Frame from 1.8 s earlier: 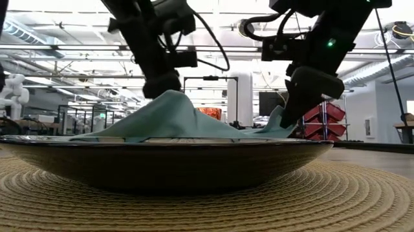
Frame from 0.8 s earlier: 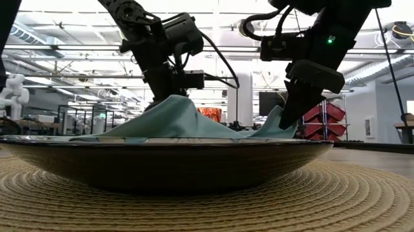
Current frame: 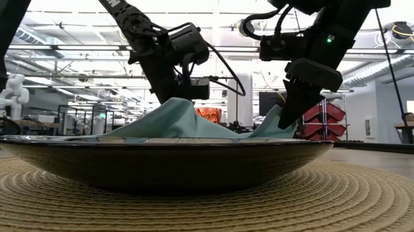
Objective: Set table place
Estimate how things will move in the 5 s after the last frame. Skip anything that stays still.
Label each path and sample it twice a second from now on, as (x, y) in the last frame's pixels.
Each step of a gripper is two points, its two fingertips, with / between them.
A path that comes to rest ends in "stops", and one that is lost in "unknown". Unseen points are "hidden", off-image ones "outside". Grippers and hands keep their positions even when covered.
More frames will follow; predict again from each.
teal cloth napkin: (191, 128) (192, 127) (198, 119) (219, 87) (225, 72) (225, 78) (240, 84) (267, 101) (270, 104) stops
robot's left gripper: (194, 136)/(192, 143) (195, 140)/(194, 145) (203, 120)/(203, 120) (211, 8)/(211, 8) outside (185, 2)/(185, 2) (182, 10)/(182, 10) (188, 59)/(188, 59) (193, 116)/(191, 118) (203, 126)/(203, 129) (206, 132)/(205, 135)
robot's right gripper: (280, 127)/(280, 127) (279, 126)/(279, 126) (285, 102)/(285, 102) (293, 4)/(293, 4) outside outside outside outside outside stops

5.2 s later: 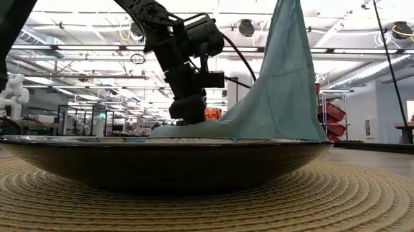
teal cloth napkin: (270, 104) (272, 105) (271, 104) (242, 90) (237, 68) (224, 55) (190, 72) (180, 94) (199, 107) (200, 111) (198, 118)
robot's left gripper: (207, 132)/(207, 135) (208, 142)/(208, 145) (209, 120)/(209, 120) (179, 26)/(179, 26) outside outside outside outside (131, 46)/(131, 46) (126, 57)/(126, 57) (111, 73)/(111, 73)
robot's right gripper: outside outside outside outside outside outside outside (254, 34)/(254, 34) (259, 47)/(259, 47) (264, 61)/(264, 61) (272, 78)/(272, 78)

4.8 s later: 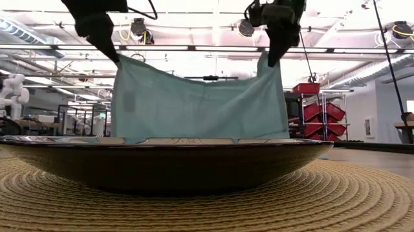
teal cloth napkin: (200, 114) (196, 123) (198, 129) (192, 130) (194, 128) (198, 123) (196, 132) (197, 136) (196, 137) (196, 142) (197, 145)
robot's left gripper: (118, 63)/(118, 63) (102, 87)/(102, 87) (100, 87)/(100, 87) (94, 88)/(94, 88) (109, 80)/(109, 80) (117, 73)/(117, 73) (109, 91)/(109, 91) (108, 95)/(108, 95) (104, 97)/(104, 97) (85, 116)/(83, 115) (63, 119)/(57, 117)
robot's right gripper: (270, 68)/(270, 68) (278, 88)/(278, 88) (290, 85)/(290, 85) (286, 111)/(286, 111) (265, 94)/(265, 94) (267, 83)/(267, 83) (282, 106)/(282, 106) (286, 108)/(286, 108) (290, 107)/(290, 107) (311, 120)/(312, 122) (353, 114)/(348, 121)

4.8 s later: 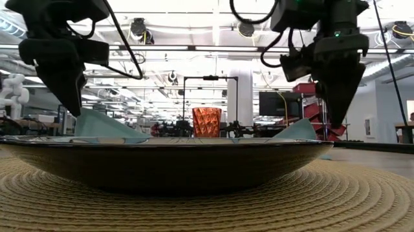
robot's left gripper: (79, 117)/(77, 115) (91, 94)/(87, 91) (130, 78)/(133, 79) (136, 117)/(138, 121) (133, 128)/(134, 132) (115, 134)/(114, 138) (101, 131)/(99, 137) (152, 94)/(154, 91) (215, 59)/(220, 47) (257, 82)/(265, 75) (291, 114)/(302, 111)
robot's right gripper: (337, 124)/(336, 129) (299, 77)/(297, 79) (278, 105)/(278, 105) (280, 122)/(280, 122) (292, 136)/(292, 136) (300, 135)/(300, 135) (319, 137)/(319, 137) (279, 114)/(279, 114) (283, 115)/(283, 115) (280, 124)/(282, 126) (282, 144)/(291, 149)

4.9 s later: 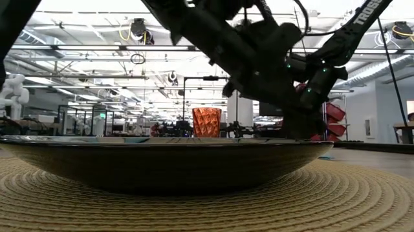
teal cloth napkin: (197, 150) (197, 150) (197, 150) (197, 150) (197, 150) (186, 150) (167, 150) (149, 150) stops
dark glossy plate: (162, 164) (162, 164) (162, 164) (162, 164) (162, 164) (162, 164) (164, 164) (175, 167) stops
robot's left gripper: (288, 105)/(299, 101) (296, 136)/(307, 137) (235, 95)/(240, 96) (144, 124)/(142, 127) (121, 147)/(119, 151) (113, 150)/(111, 155) (101, 153)/(97, 157) (110, 119)/(106, 122) (124, 75)/(122, 76) (184, 76)/(185, 72) (139, 114)/(138, 111)
robot's right gripper: (281, 141)/(290, 147) (284, 146)/(291, 151) (295, 134)/(303, 140) (289, 126)/(291, 128) (282, 153)/(282, 153) (278, 154)/(278, 154) (256, 151)/(256, 151) (243, 135)/(243, 135) (256, 93)/(256, 93) (293, 130)/(294, 130) (283, 137)/(289, 139)

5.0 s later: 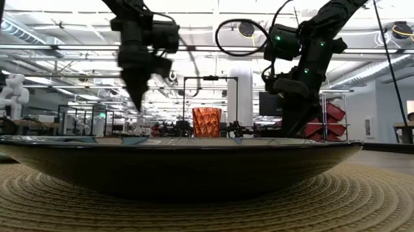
teal cloth napkin: (149, 150) (145, 150) (141, 150) (133, 150) (122, 149) stops
dark glossy plate: (175, 167) (175, 167) (175, 167) (175, 167) (175, 167) (175, 167) (175, 167) (175, 167) (175, 167) (183, 167) (203, 164)
robot's left gripper: (139, 114)/(138, 111) (107, 138)/(104, 136) (94, 152)/(91, 151) (73, 154)/(67, 152) (105, 115)/(100, 114) (59, 92)/(48, 90) (21, 128)/(4, 130) (16, 147)/outside (22, 146)/(3, 153) stops
robot's right gripper: (283, 137)/(289, 139) (270, 137)/(272, 137) (265, 155)/(265, 155) (256, 153)/(256, 153) (253, 122)/(253, 122) (176, 53)/(176, 54) (109, 84)/(119, 97) (62, 107)/(77, 116) (35, 126)/(59, 135) (45, 149)/(69, 155) (57, 155)/(78, 157)

